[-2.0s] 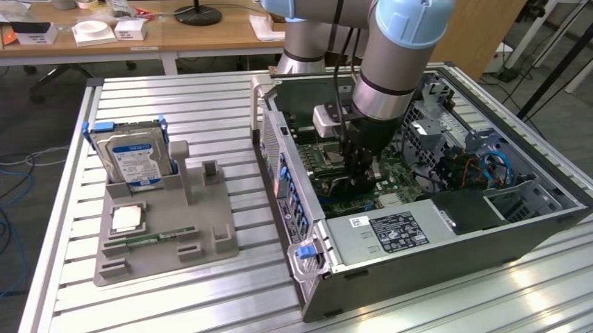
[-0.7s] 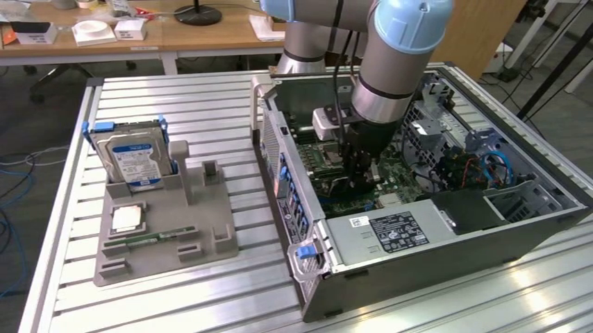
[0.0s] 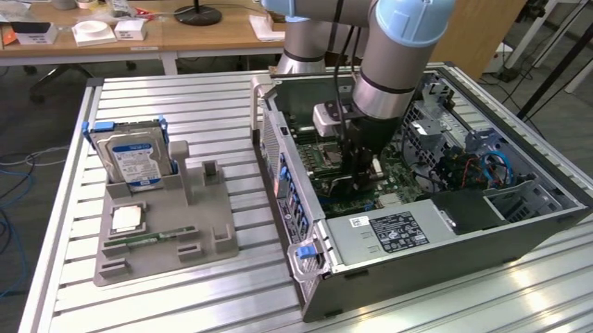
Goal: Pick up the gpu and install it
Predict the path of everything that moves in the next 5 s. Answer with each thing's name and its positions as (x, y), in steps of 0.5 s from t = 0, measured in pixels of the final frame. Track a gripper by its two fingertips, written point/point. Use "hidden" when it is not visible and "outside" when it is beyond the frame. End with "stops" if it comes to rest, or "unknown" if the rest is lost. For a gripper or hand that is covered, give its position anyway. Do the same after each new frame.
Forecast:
gripper: (344, 174)/(353, 192) (347, 166)/(356, 184) (349, 160)/(358, 178) (349, 162)/(357, 177) (351, 166)/(355, 173) (353, 169)/(353, 170) (353, 169)/(353, 170) (353, 169)/(353, 170) (353, 169)/(353, 170) (350, 176)/(351, 177) (350, 180)/(350, 180)

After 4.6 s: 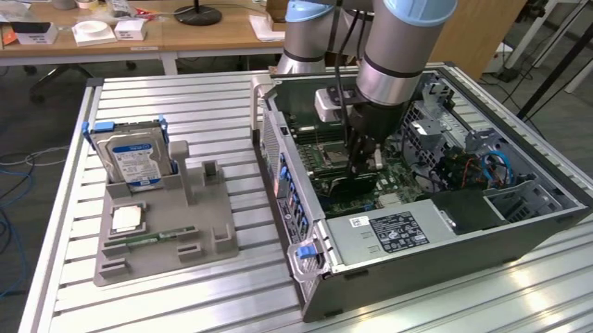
gripper: (350, 177)/(350, 177) (349, 179)/(350, 180) (350, 176)/(350, 176) (349, 173)/(349, 173) (342, 173)/(343, 173) (337, 173)/(337, 173) (331, 173)/(331, 173) (326, 173)/(326, 173) (320, 173)/(320, 174) (315, 174)/(316, 174) (312, 173)/(312, 173)

